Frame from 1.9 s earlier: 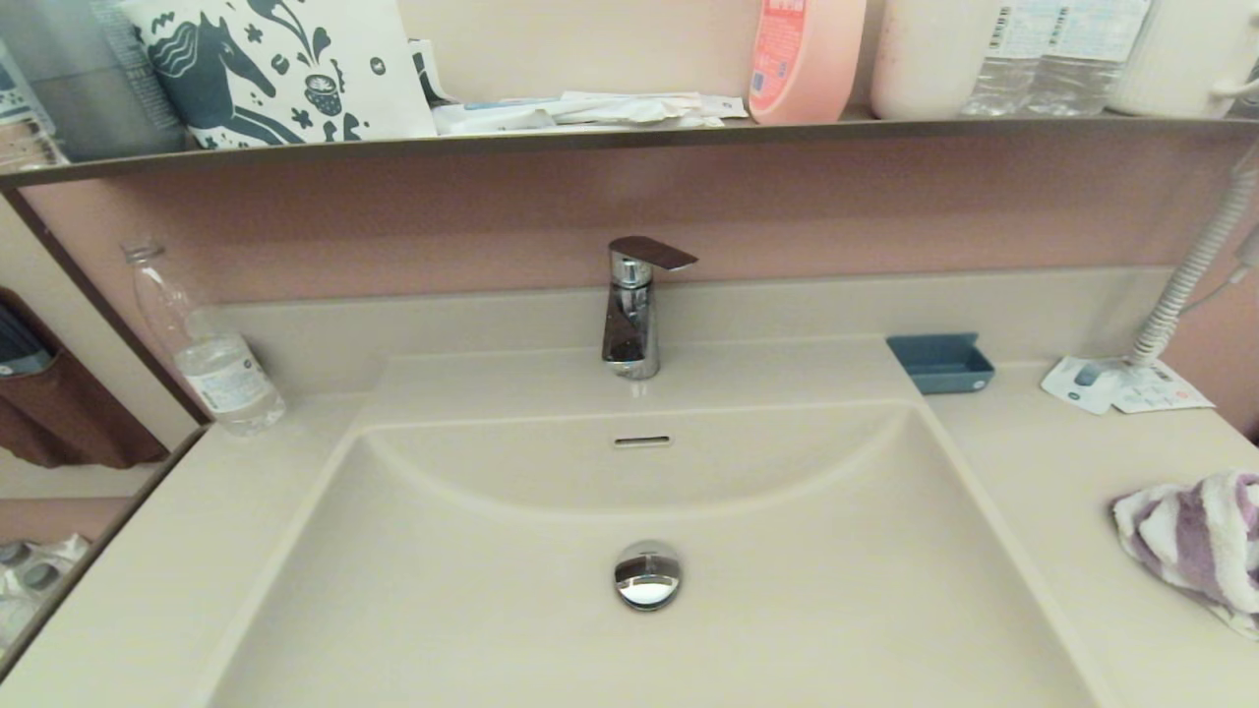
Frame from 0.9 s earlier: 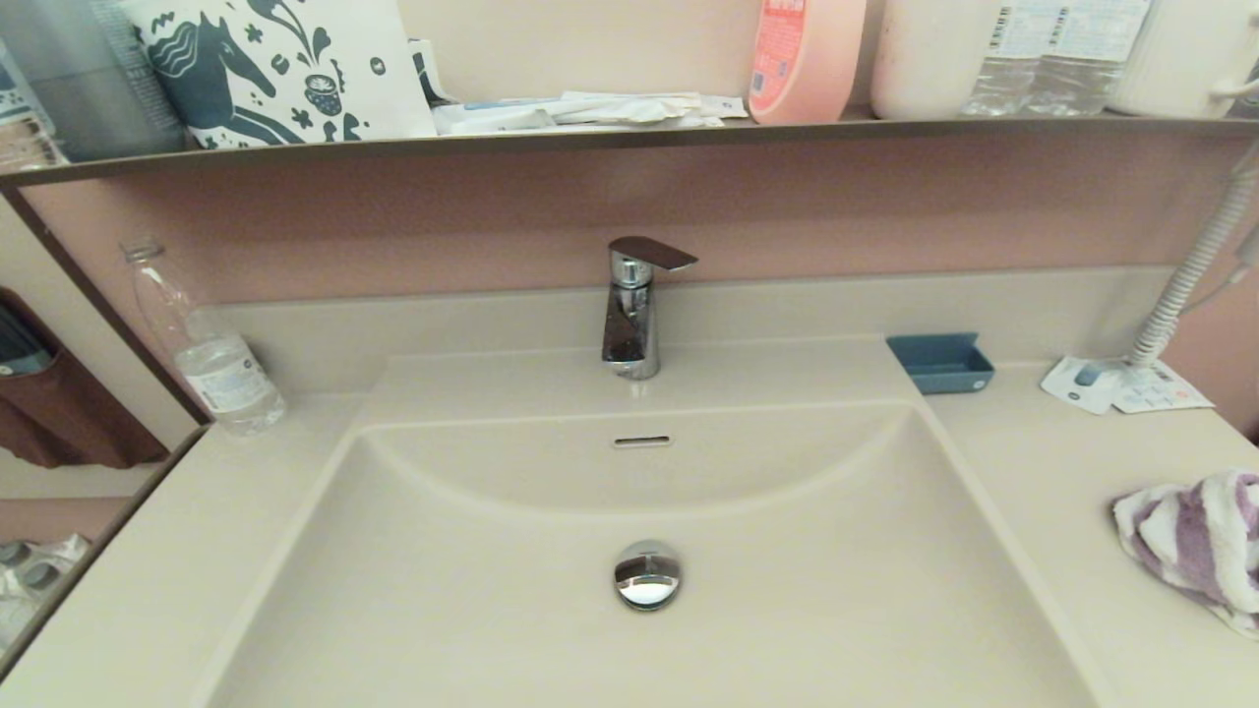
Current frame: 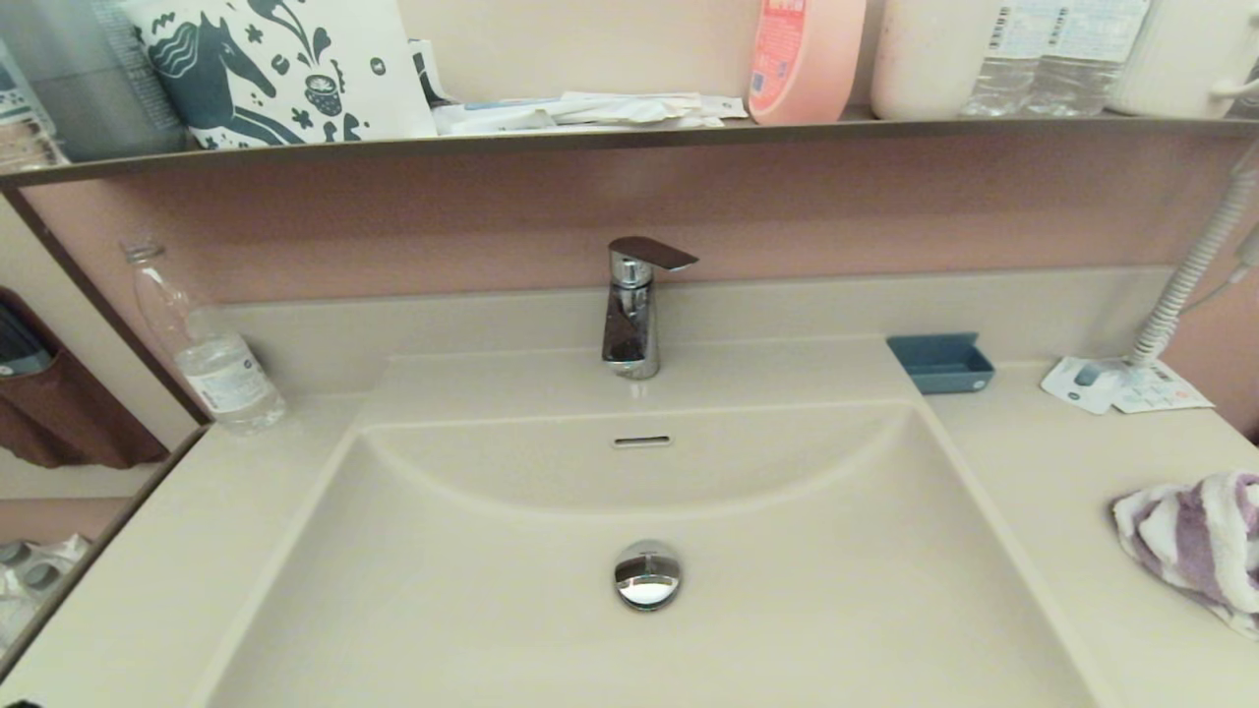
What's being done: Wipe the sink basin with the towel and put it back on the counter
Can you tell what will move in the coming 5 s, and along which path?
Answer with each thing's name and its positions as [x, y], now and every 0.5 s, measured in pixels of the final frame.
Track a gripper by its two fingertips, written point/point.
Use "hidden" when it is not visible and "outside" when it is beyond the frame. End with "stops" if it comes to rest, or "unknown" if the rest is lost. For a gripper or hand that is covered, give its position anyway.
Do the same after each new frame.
robot's left gripper: outside [160, 546]/[163, 547] [338, 389]/[339, 389] [544, 336]/[546, 336] [602, 319]/[604, 319] [636, 287]/[638, 287] [696, 279]/[697, 279] [727, 294]/[729, 294] [726, 284]/[727, 285] [716, 291]/[717, 291] [711, 291]/[713, 292]

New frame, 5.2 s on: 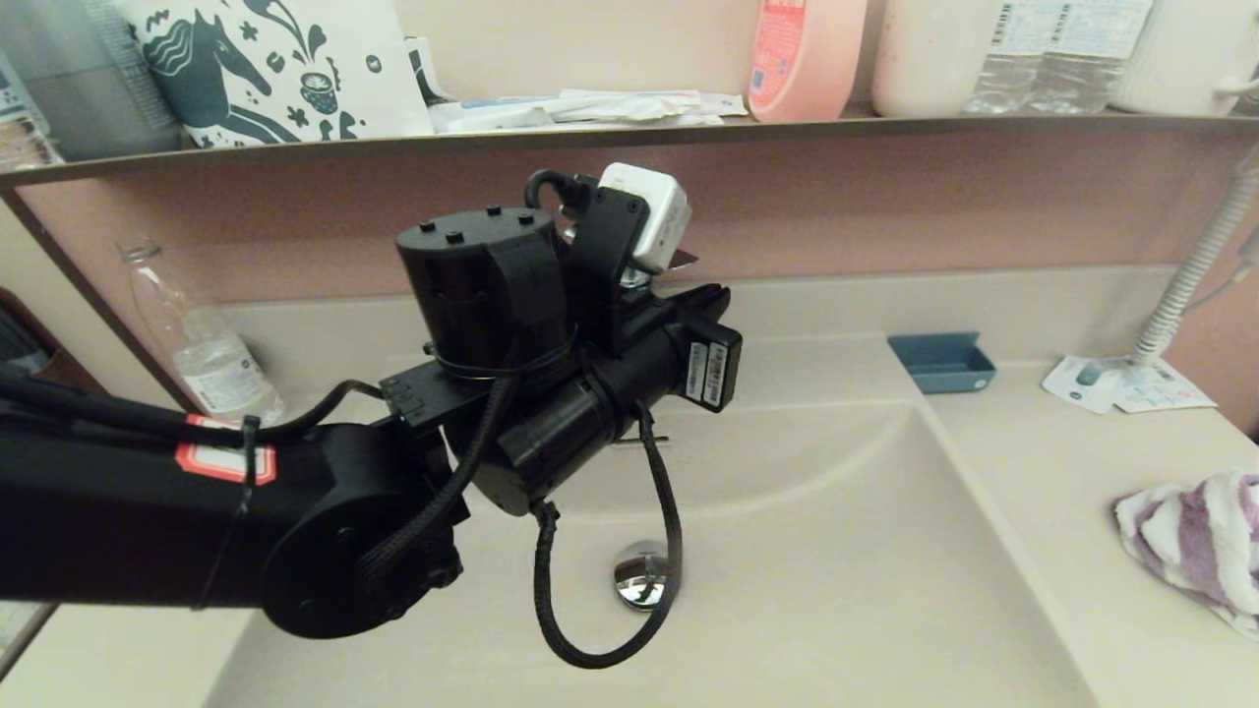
robot's left gripper: [720, 298]/[722, 299] [723, 301]/[725, 301] [709, 287]/[710, 288] [690, 254]/[692, 255] [687, 249]/[689, 249] [685, 247]/[687, 247] [672, 252]/[674, 253] [650, 236]/[652, 236] [648, 222]/[649, 223] [647, 216]/[648, 217] [670, 242]/[672, 242]

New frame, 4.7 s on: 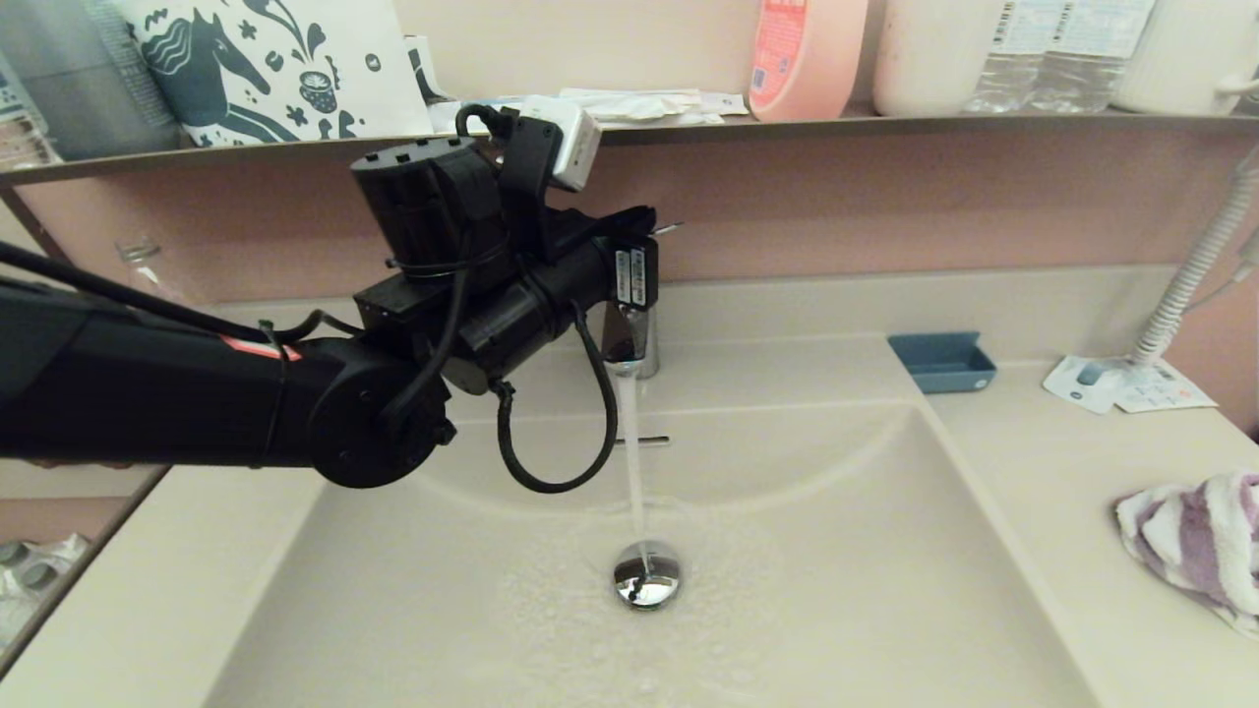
robot's left gripper: [652, 221]/[654, 222] [683, 260]/[685, 261] [653, 236]/[656, 236] [503, 296]/[505, 297] [128, 273]/[131, 273] outside outside outside outside stops

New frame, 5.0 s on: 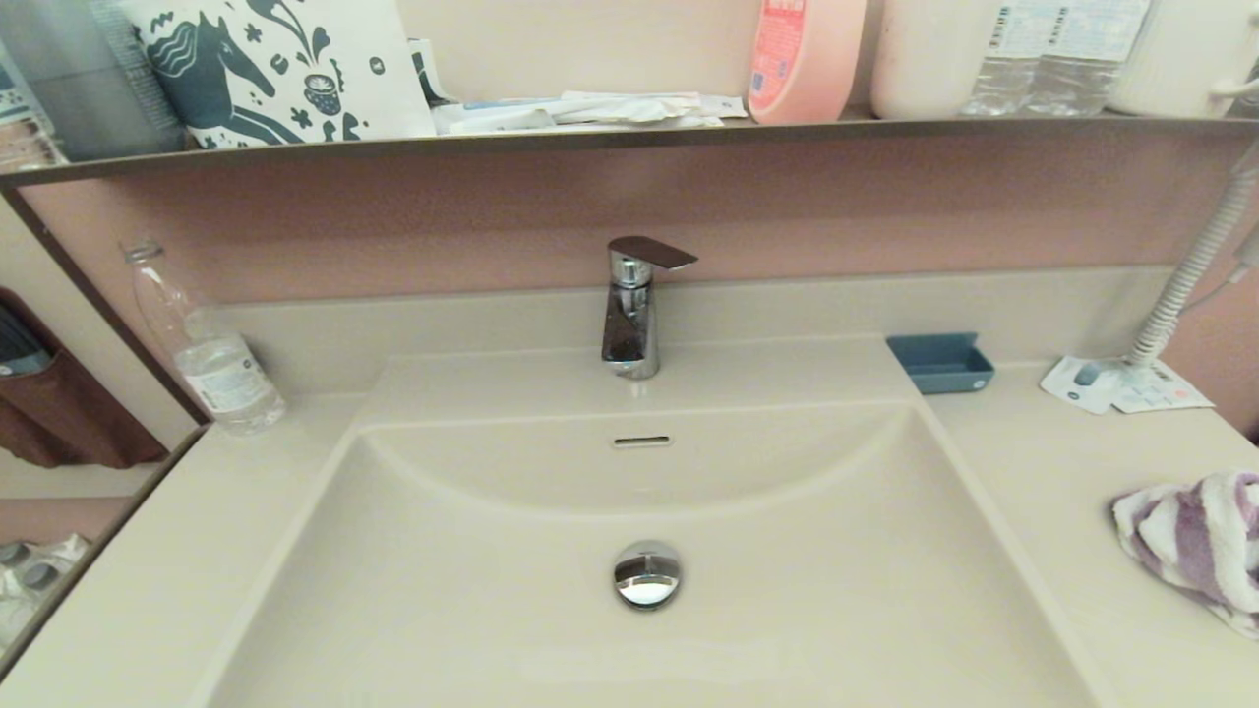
purple and white striped towel: [1204, 543] [1204, 543] [1204, 543] [1199, 539] [1195, 535] [1193, 531] [1192, 539] [1182, 537] [1164, 512] [1044, 535] [892, 600]
robot's right gripper: outside outside outside [1238, 549]/outside [1183, 542]/outside [1170, 553]/[1240, 540] [1197, 554]/[1232, 548] outside outside [1129, 375]/[1141, 389] [849, 563]/[871, 568]

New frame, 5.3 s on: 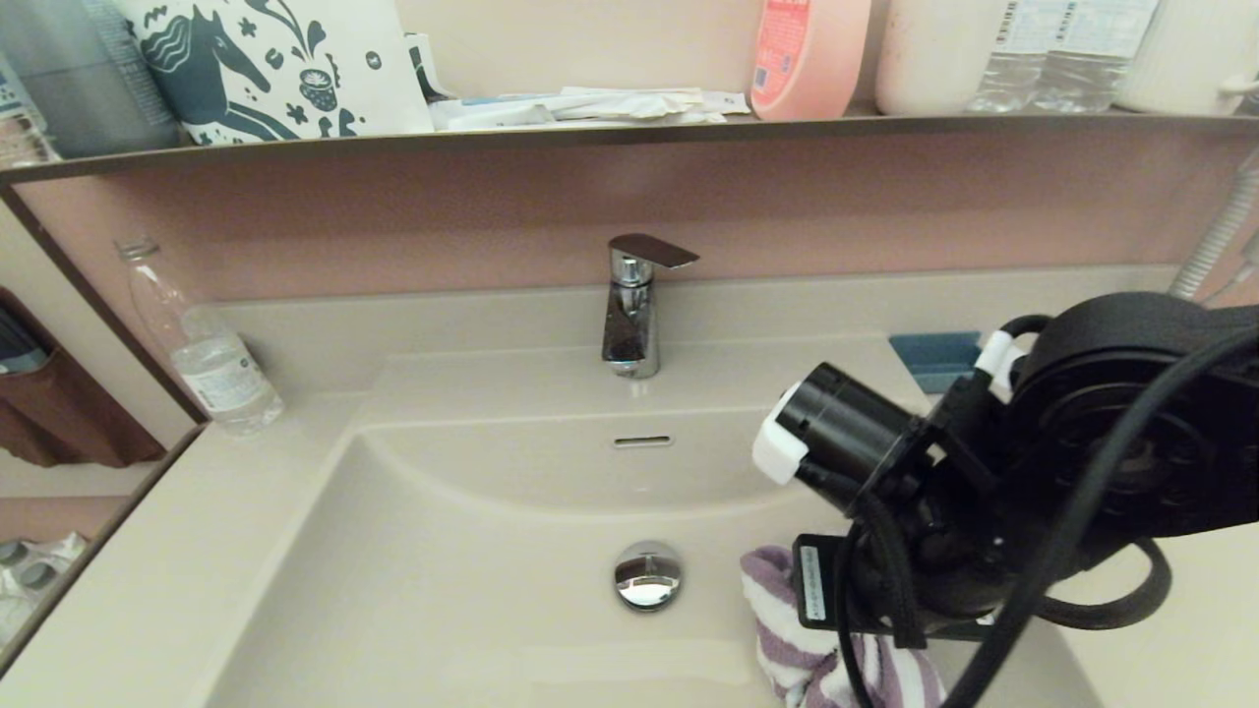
purple and white striped towel: [842, 641] [816, 672] [718, 679] [615, 684] [511, 688] [429, 674] [437, 629] [500, 585] [535, 576] [586, 558] [637, 539]
robot's right gripper: [820, 600]/[842, 602] [784, 658]/[804, 658] [701, 703]/[720, 704] outside outside [420, 686]/[440, 681] [445, 604]/[462, 599] [494, 549]/[509, 546] [536, 523]/[550, 520] [595, 507]/[608, 505] [665, 509]/[678, 507]

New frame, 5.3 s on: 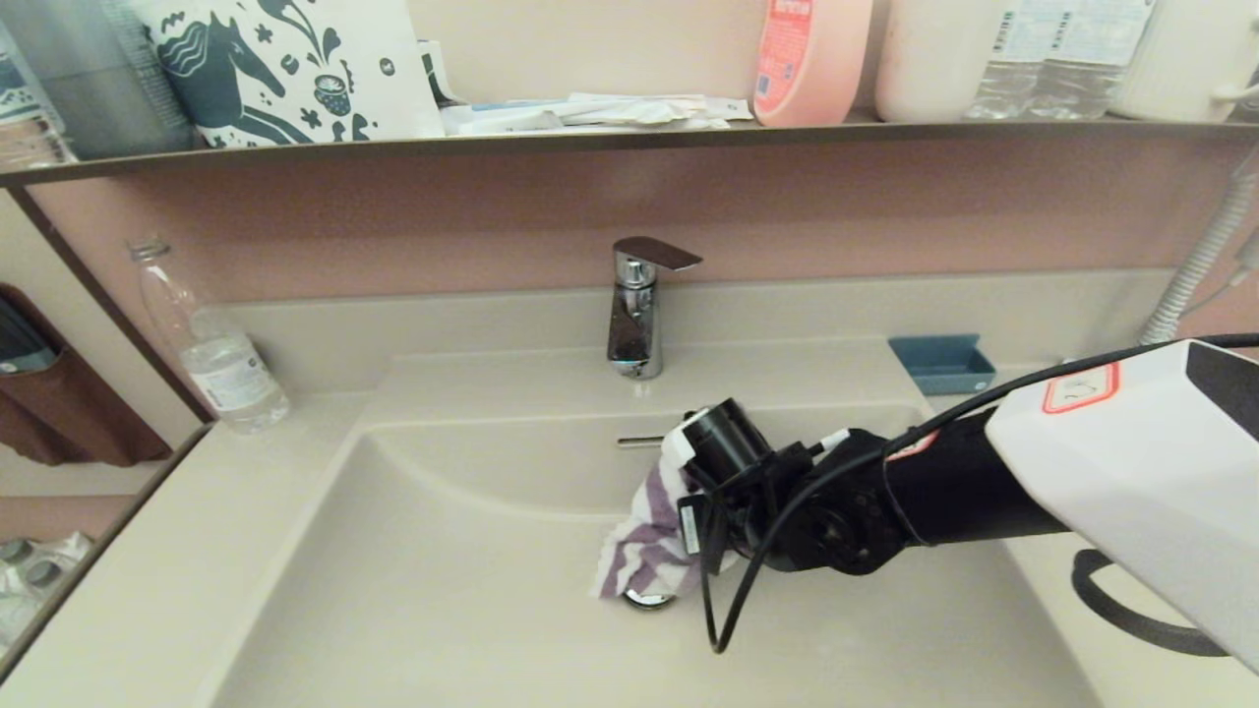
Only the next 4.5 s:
purple and white striped towel: [671, 527] [769, 582] [813, 641] [758, 678] [633, 655] [496, 619] [465, 598] [462, 582] [475, 579] [506, 588]
robot's right gripper: [730, 514]/[743, 512] [824, 560]/[837, 556] [866, 643]/[881, 638] outside [604, 697]/[619, 692] [438, 569]/[455, 563] [358, 490]/[374, 482] [389, 511]/[403, 502] [480, 485]/[490, 478] [546, 499]/[556, 492]

